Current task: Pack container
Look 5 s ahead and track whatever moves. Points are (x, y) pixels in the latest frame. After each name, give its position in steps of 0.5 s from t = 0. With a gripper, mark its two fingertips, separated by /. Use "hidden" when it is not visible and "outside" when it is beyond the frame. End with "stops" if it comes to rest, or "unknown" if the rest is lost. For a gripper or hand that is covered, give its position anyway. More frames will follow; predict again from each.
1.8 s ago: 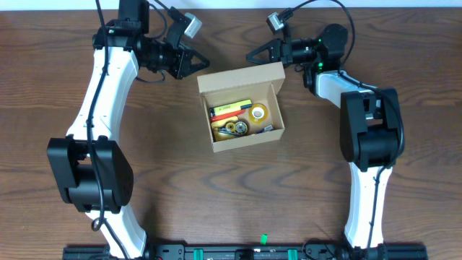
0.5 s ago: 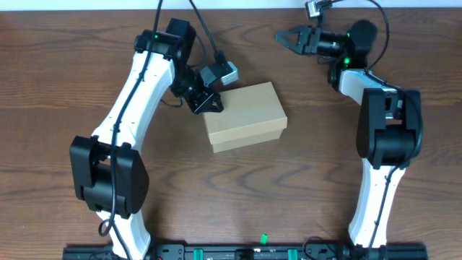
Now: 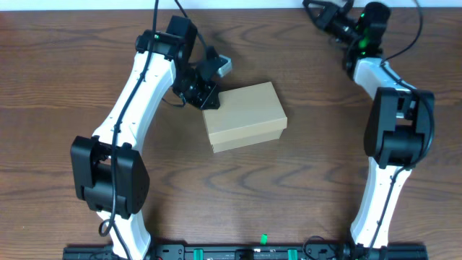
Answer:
robot's left gripper: (218, 106)/(219, 106) (221, 137)/(222, 137) (220, 107)/(220, 107) (205, 120)/(205, 120) (211, 121)/(211, 121) (214, 141)/(215, 141) (215, 143)/(215, 144) (213, 148)/(214, 148) (214, 148)/(215, 149) (200, 141)/(200, 141) (197, 145)/(198, 146)
robot's right gripper: (304, 2)/(304, 2) outside (296, 51)/(296, 51) (275, 108)/(275, 108) (275, 113)/(275, 113) (281, 103)/(281, 103) (280, 102)/(280, 102) (283, 117)/(283, 117) (282, 126)/(282, 126) (296, 110)/(296, 110) (280, 123)/(280, 123)

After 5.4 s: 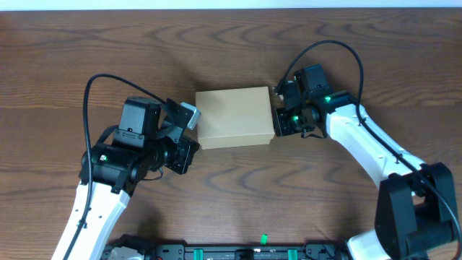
robot's left gripper: (197, 145)/(198, 146) (178, 151)/(181, 152) (160, 149)/(194, 165) (149, 145)/(185, 160) (107, 154)/(147, 152) (109, 165)/(146, 159) stops
robot's right gripper: (275, 126)/(275, 126) (288, 113)/(289, 113) (286, 126)/(323, 114) (286, 126)/(323, 114) (286, 126)/(323, 114) (286, 126)/(323, 114) (286, 126)/(323, 114) (286, 126)/(323, 114) (294, 137)/(332, 123) (301, 185)/(337, 164) (287, 188)/(319, 169)

